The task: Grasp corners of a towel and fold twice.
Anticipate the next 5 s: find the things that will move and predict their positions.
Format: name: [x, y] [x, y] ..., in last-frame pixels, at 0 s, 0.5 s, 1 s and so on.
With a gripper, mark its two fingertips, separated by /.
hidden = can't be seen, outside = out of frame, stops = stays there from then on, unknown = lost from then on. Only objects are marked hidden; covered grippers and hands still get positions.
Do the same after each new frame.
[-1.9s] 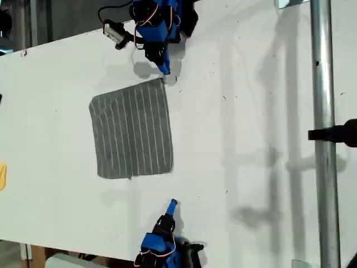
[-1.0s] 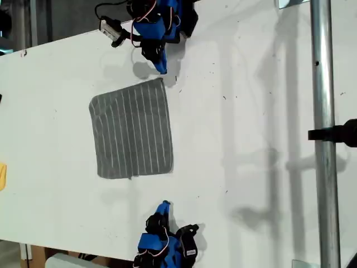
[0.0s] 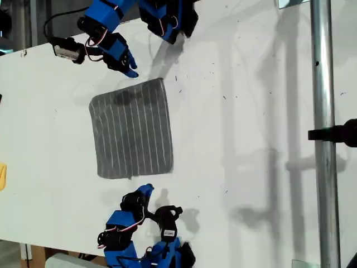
gray striped towel: [132, 131] [132, 131] [132, 131] [133, 130] [133, 129] [133, 129] [133, 130] [133, 130] [133, 131] [133, 132] [140, 135]
robot's left gripper: [150, 184]/[150, 184] [151, 184]/[151, 182] [151, 184]/[151, 182] [152, 184]/[152, 182] [151, 173]/[155, 160] [163, 164]/[166, 151] [168, 164]/[168, 164] [165, 165]/[166, 160] [165, 167]/[167, 154] [169, 167]/[169, 166] [168, 170]/[168, 170]
robot's right gripper: [134, 66]/[134, 71] [147, 72]/[147, 91] [157, 74]/[158, 89] [156, 79]/[156, 79] [157, 80]/[157, 80] [155, 81]/[155, 81] [153, 82]/[153, 82] [152, 82]/[152, 83] [151, 83]/[151, 83] [151, 83]/[151, 83] [162, 85]/[162, 86]

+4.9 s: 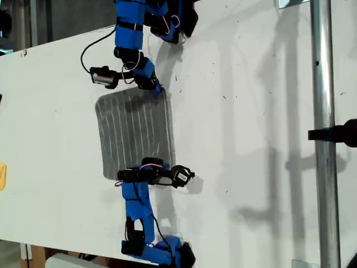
gray striped towel: [136, 134] [168, 141] [155, 142] [137, 144] [138, 142] [140, 139] [142, 137] [142, 137] [143, 136] [145, 119] [148, 101]
robot's left gripper: [167, 169]/[167, 169] [190, 184]/[191, 184] [164, 191]/[164, 190] [128, 191]/[128, 190] [146, 191]/[146, 184] [145, 203]/[145, 194] [149, 212]/[148, 203] [164, 208]/[164, 208] [168, 206]/[168, 206] stops
robot's right gripper: [157, 84]/[157, 85] [197, 101]/[197, 101] [154, 97]/[154, 97] [114, 97]/[115, 97] [140, 91]/[140, 91] [139, 88]/[142, 104] [136, 60]/[130, 83] [151, 60]/[143, 84] [145, 87]/[140, 108] [140, 71]/[140, 71] [136, 97]/[133, 107]

